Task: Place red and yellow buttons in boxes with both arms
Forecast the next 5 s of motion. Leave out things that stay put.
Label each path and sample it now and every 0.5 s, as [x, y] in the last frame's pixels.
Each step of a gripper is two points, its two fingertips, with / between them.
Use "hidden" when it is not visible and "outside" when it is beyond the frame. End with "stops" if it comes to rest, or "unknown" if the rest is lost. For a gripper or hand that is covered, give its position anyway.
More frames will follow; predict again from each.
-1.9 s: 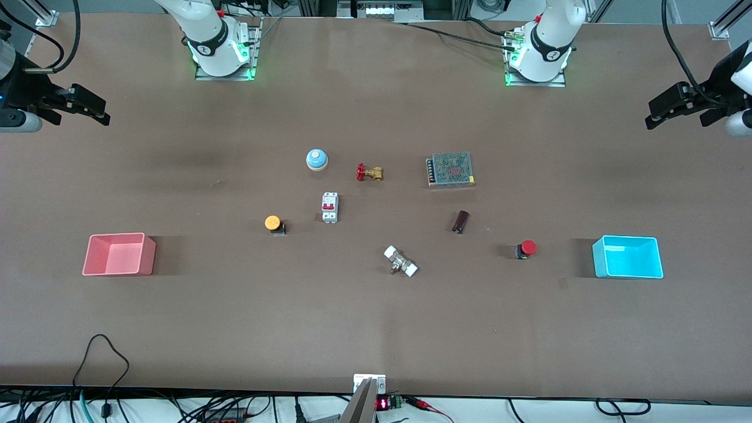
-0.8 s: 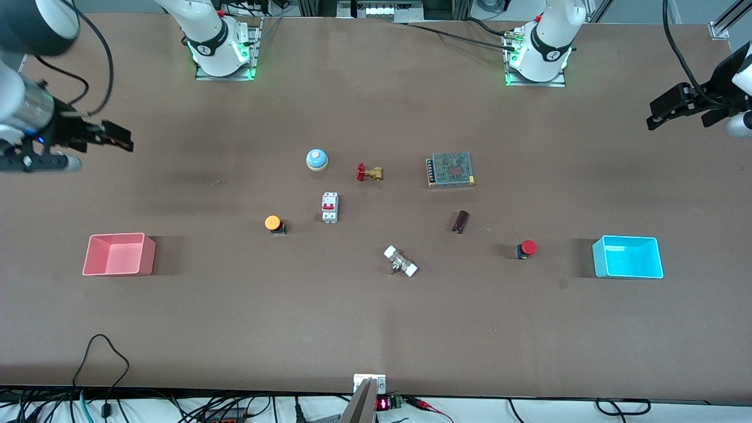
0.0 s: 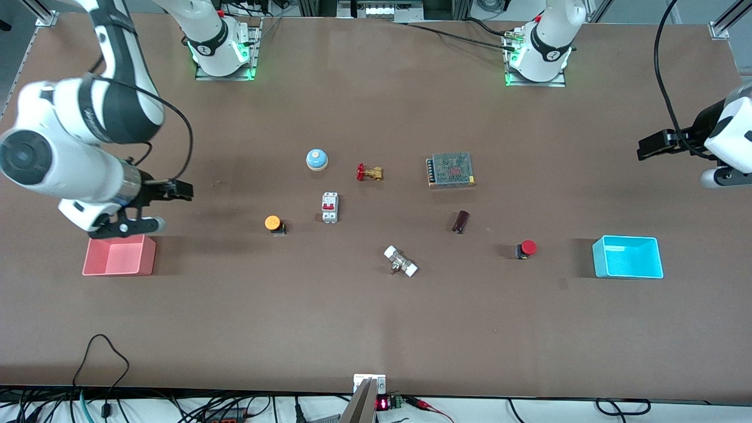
yellow push button: [275, 224] [275, 224] [275, 224] [275, 224] [275, 224] [275, 224] [275, 224] [263, 228] [238, 234] [141, 242] [112, 247]
red push button: [525, 249] [525, 249] [525, 249] [525, 249] [525, 249] [525, 249] [525, 249] [525, 249] [525, 249] [536, 256] [569, 258]
robot's left gripper: [640, 155]/[687, 151] [618, 158]/[666, 156] [592, 174]/[636, 175] [564, 200]/[603, 202] [552, 226]/[587, 227] [529, 242]/[562, 241] [515, 247]/[547, 246] [513, 247]/[539, 246] [518, 247]/[533, 247] [529, 253]/[543, 253] [565, 256]/[579, 254]
robot's right gripper: [148, 202]/[187, 197] [199, 218]/[234, 214] [242, 221]/[276, 218] [257, 224]/[289, 221] [256, 225]/[287, 223] [260, 225]/[283, 224] [263, 225]/[281, 224] [265, 225]/[279, 225] [234, 236]/[249, 236] [131, 240]/[147, 241] [103, 245]/[119, 245]

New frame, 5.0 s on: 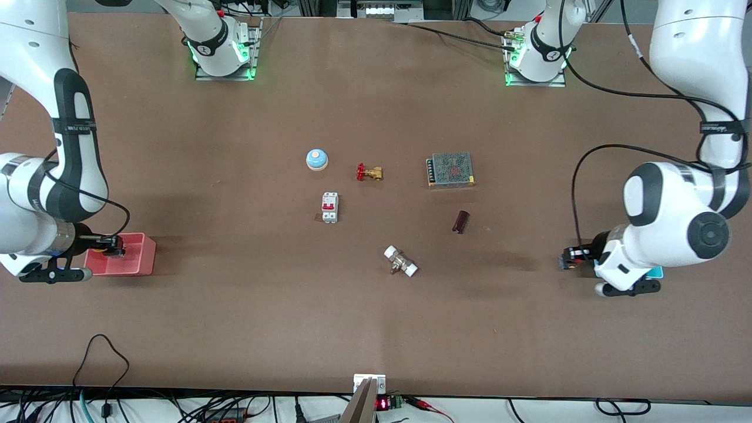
red push button: [570, 258] [611, 256] [628, 251] [616, 249] stops
robot's left gripper: [566, 256]/[581, 254] [609, 254]/[624, 254] [625, 248]/[640, 250] [611, 246]/[625, 247] [608, 246]/[626, 248] [615, 254]/[639, 257] [599, 266]/[631, 265] [617, 241]/[658, 239] [632, 181]/[679, 180] [660, 151]/[713, 150] [650, 143]/[701, 144]
robot's right gripper: [103, 245]/[119, 246] [108, 251]/[123, 251] [111, 248]/[126, 249] [112, 251]/[126, 252] [97, 255]/[130, 256] [71, 243]/[108, 244] [92, 209]/[134, 208] [48, 156]/[93, 156] [42, 139]/[87, 142] [40, 132]/[85, 134] [40, 132]/[86, 134]

